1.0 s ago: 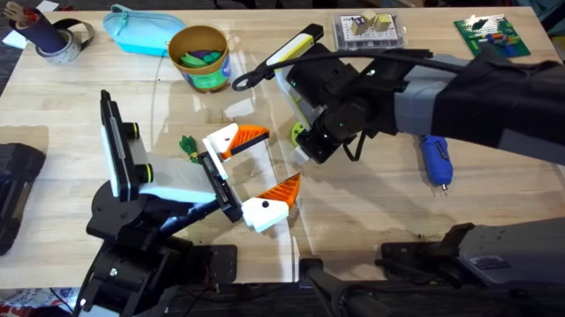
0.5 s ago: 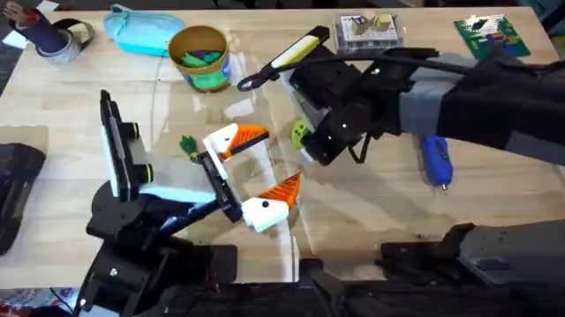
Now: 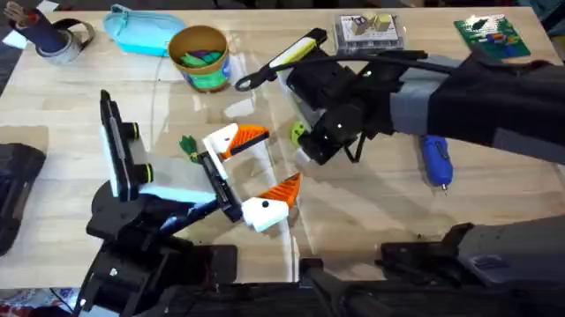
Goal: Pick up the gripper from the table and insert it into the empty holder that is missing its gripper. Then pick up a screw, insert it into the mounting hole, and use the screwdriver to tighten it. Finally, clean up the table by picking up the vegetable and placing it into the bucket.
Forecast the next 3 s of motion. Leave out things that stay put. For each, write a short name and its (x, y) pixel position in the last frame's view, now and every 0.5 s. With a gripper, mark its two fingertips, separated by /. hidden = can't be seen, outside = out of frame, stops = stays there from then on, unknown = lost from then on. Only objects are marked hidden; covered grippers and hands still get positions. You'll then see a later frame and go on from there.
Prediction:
robot's right gripper: (307, 154)/(319, 143) (311, 153)/(318, 147) (315, 149)/(315, 149) (314, 114)/(314, 114) (262, 107)/(262, 107) (230, 134)/(230, 134) (230, 136)/(230, 136)

